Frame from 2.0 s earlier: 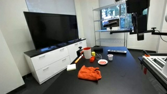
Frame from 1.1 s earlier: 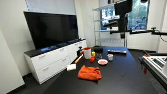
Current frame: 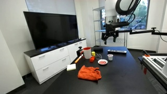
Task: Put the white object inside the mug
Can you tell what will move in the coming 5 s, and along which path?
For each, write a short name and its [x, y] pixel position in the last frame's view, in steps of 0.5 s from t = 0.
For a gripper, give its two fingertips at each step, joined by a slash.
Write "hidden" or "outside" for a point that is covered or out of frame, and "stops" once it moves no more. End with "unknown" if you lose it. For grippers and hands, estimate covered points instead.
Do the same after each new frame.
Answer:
gripper: [114, 42]/[106, 44] [114, 46]/[106, 48] [114, 50]/[107, 53] [115, 52]/[107, 54] [114, 54]/[107, 56] [113, 55]/[106, 58] [112, 56]/[107, 58] [111, 56]/[107, 58] [112, 55]/[105, 58] stops

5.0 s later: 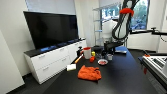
white coffee pod: [110, 57] [108, 57] [106, 54] [100, 49] [96, 46] [93, 45] [90, 45] [89, 46] [88, 46] [88, 50] hidden
gripper: [112, 56]/[105, 59] [110, 57]/[106, 59] [107, 55]/[104, 56] [102, 49]/[97, 50] [97, 46]/[93, 47] [94, 46]/[90, 46] [91, 45]/[87, 45] [91, 46]/[87, 47] [90, 47]/[86, 47] [91, 47]/[85, 47] [91, 46]/[84, 46]

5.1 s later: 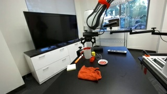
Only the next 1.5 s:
gripper: [92, 46]/[84, 47] [101, 46]/[93, 48] [106, 44]/[101, 47] [106, 44]/[102, 47]

